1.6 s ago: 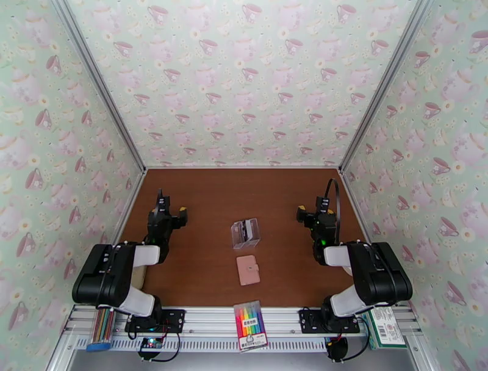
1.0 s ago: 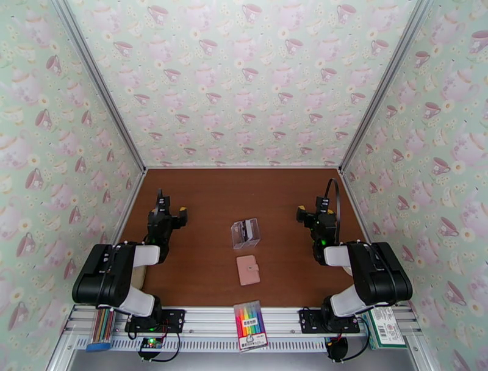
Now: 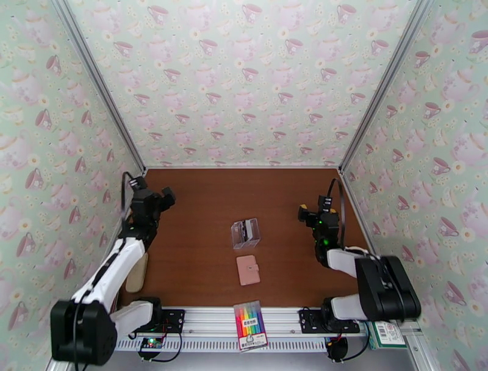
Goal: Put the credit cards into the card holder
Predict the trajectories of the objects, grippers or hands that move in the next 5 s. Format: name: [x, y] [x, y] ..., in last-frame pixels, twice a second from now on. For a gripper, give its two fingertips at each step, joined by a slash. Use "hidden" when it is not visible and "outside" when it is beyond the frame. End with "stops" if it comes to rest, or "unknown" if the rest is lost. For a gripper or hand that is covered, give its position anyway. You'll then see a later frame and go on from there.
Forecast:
left gripper: [169, 192]/[143, 195] [191, 212]/[173, 217] [213, 232]/[203, 238] [235, 252]/[233, 259] [237, 263]/[235, 269] stops
right gripper: [303, 205]/[333, 210] [286, 218]/[307, 223] [270, 231]/[281, 235] [253, 244]/[255, 248] [246, 259]/[249, 262] [244, 264]/[249, 266] [245, 265]/[251, 267] [245, 267]/[252, 268] stops

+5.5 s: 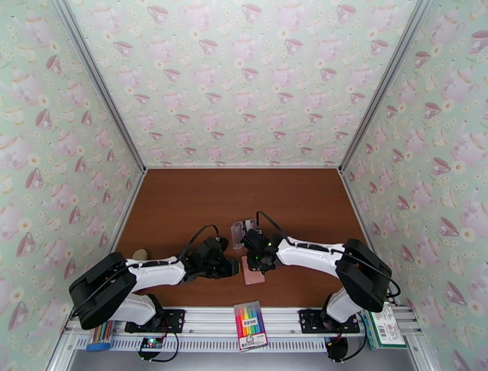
pink card holder: [253, 269] [254, 269] [254, 269] [255, 269] [255, 269] [249, 261] [242, 263] [235, 267] [227, 271] [229, 270] [232, 270]
left gripper: [240, 265]/[239, 271] [239, 266]/[238, 272] [238, 266]/[237, 272] [237, 266]/[237, 273] [236, 265]/[236, 272] [222, 251]/[223, 257] [219, 250]/[221, 256] [219, 252]/[221, 258] [220, 255]/[221, 260] [227, 260]/[228, 265] [235, 263]/[235, 268]
right gripper: [253, 268]/[260, 269] [258, 269]/[263, 270] [263, 269]/[266, 271] [265, 269]/[268, 271] [265, 269]/[266, 270] [254, 251]/[255, 253] [248, 250]/[249, 254] [244, 255]/[245, 258] [240, 260]/[241, 263] [249, 261]/[250, 264] [257, 266]/[258, 269]

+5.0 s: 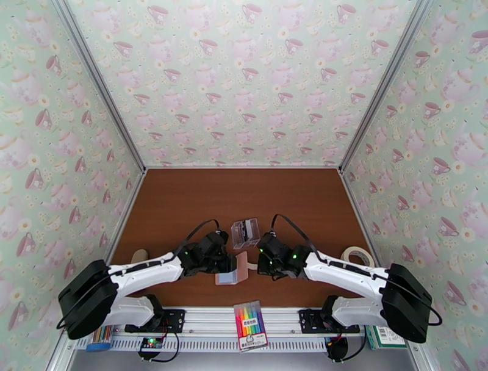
right gripper: [257, 266]/[258, 269] [259, 266]/[259, 269] [256, 258]/[257, 263] [248, 259]/[249, 263] [245, 262]/[246, 266] [245, 264]/[246, 268] [246, 267]/[247, 270] [245, 265]/[247, 268] [242, 258]/[244, 260] [239, 234]/[245, 236] [240, 232]/[247, 233]

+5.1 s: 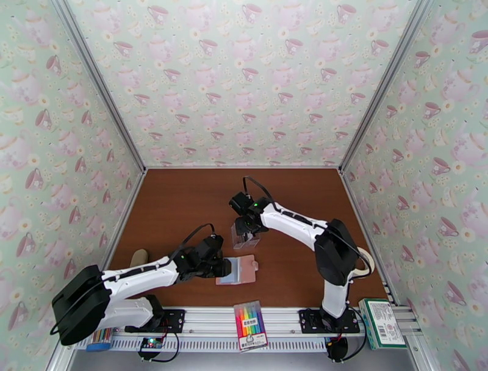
clear plastic card box: [246, 234] [246, 234] [247, 234] [248, 234] [249, 234] [249, 234] [249, 234] [249, 234] [253, 234] [256, 235] [258, 235]
black credit card: [244, 231] [244, 231] [246, 232] [247, 232] [248, 232] [248, 232] [248, 232] [249, 232] [253, 232] [256, 232] [258, 232]
right gripper: [240, 232]/[248, 232] [242, 233]/[249, 232] [244, 233]/[251, 232] [246, 231]/[253, 230] [246, 231]/[253, 230] [245, 232]/[252, 231] [245, 233]/[252, 232] [247, 233]/[253, 232] [250, 233]/[256, 232] stops

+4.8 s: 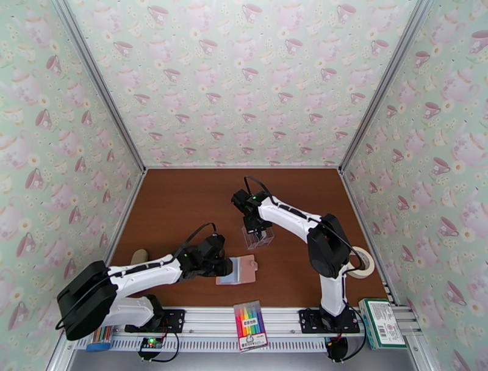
black credit card: [258, 232] [258, 232] [255, 232] [254, 232] [252, 231] [252, 231] [252, 231] [251, 231] [249, 231] [246, 246] [242, 267]
right gripper: [252, 233]/[260, 232] [252, 232]/[259, 231] [249, 231]/[257, 231] [249, 232]/[256, 231] [249, 232]/[254, 231] [249, 232]/[254, 231] [250, 232]/[253, 231] [250, 231]/[253, 231] [248, 230]/[251, 230] [246, 245]/[249, 246] [244, 264]/[246, 267]

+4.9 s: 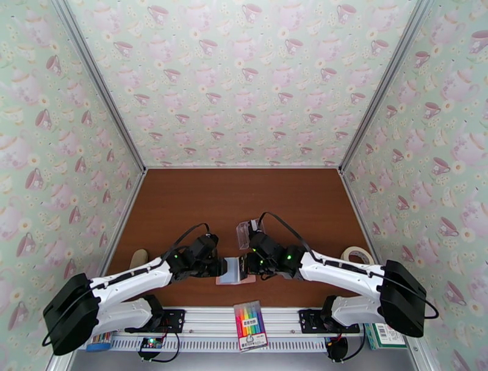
black credit card: [243, 267] [239, 268] [239, 268] [238, 268] [238, 269] [238, 269] [237, 269] [236, 269] stops

